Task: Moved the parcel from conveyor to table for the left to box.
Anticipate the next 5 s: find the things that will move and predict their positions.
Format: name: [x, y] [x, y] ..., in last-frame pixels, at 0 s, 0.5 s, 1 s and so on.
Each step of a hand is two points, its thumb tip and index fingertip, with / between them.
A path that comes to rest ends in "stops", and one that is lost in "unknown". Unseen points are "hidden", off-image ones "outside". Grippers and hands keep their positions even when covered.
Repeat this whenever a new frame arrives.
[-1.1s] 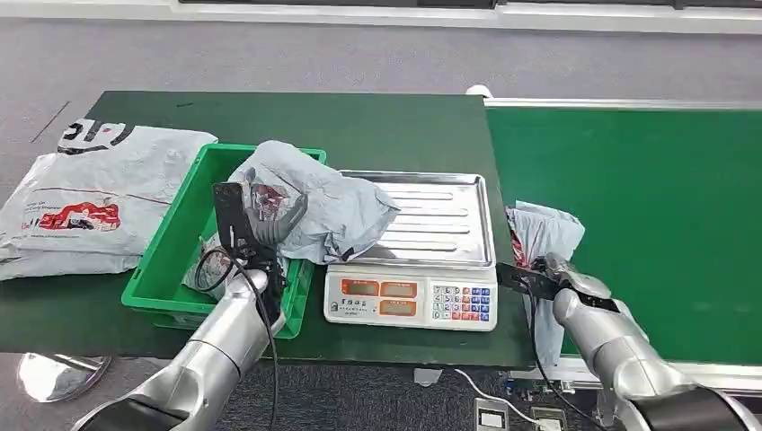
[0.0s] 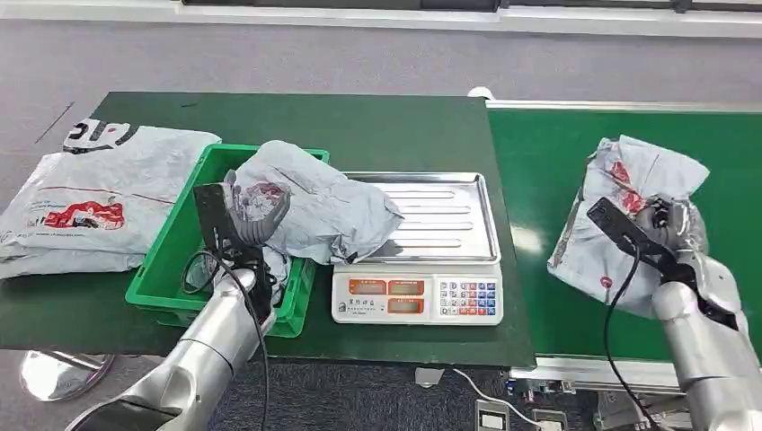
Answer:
grey mailer parcel with red print: [627, 224] [506, 186] [447, 193] [430, 232] [430, 232] [430, 232] [430, 232] [418, 230] [412, 224] [440, 227] [343, 131]
crumpled grey parcel with faded red logo: [314, 205] [313, 205] [307, 205] [300, 205] [299, 204] [298, 203] [297, 202] [291, 202] [285, 202] [288, 204] [294, 208]
left robot hand: [286, 191]/[232, 173] [259, 179]/[185, 158] [248, 173]/[164, 155] [245, 170]/[162, 158] [315, 202]/[259, 154] [384, 234]/[355, 150] [426, 270]/[419, 187] [427, 285]/[421, 219] [411, 275]/[404, 228] [419, 257]/[414, 225] [334, 188]/[309, 156]
right robot hand: [637, 221]/[654, 202] [528, 182]/[538, 160] [463, 182]/[466, 148] [426, 207]/[424, 157] [476, 219]/[503, 170] [525, 230]/[583, 182] [543, 253]/[591, 208] [535, 273]/[570, 231] [526, 276]/[561, 237] [521, 276]/[556, 238] [528, 278]/[564, 241]

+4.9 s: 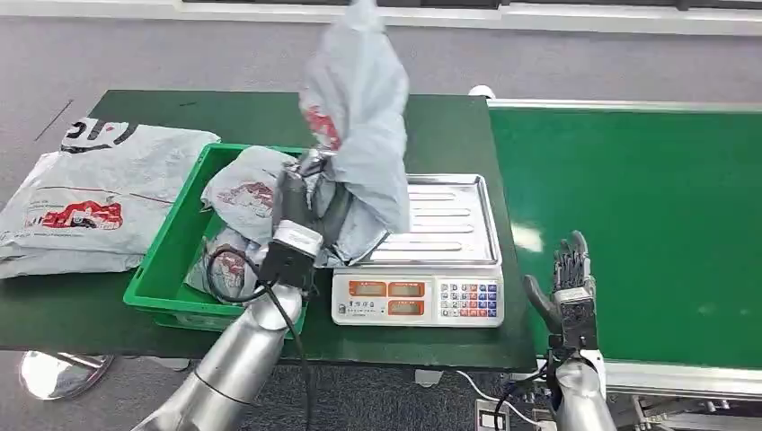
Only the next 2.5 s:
grey mailer parcel with red print: [355, 129] [265, 147] [217, 167] [223, 180] [236, 179] [253, 181]
crumpled grey parcel with faded red logo: [293, 207] [300, 210] [304, 212] [307, 216] stops
left robot hand: [344, 188]/[319, 155] [272, 189]/[245, 165] [242, 199]/[218, 181] [255, 215]/[236, 198] [269, 198]/[248, 186] [190, 165]/[151, 133]
right robot hand: [527, 277]/[563, 240] [530, 282]/[566, 244] [537, 278]/[575, 243] [546, 269]/[586, 236] [557, 274]/[599, 242] [557, 268]/[598, 235]

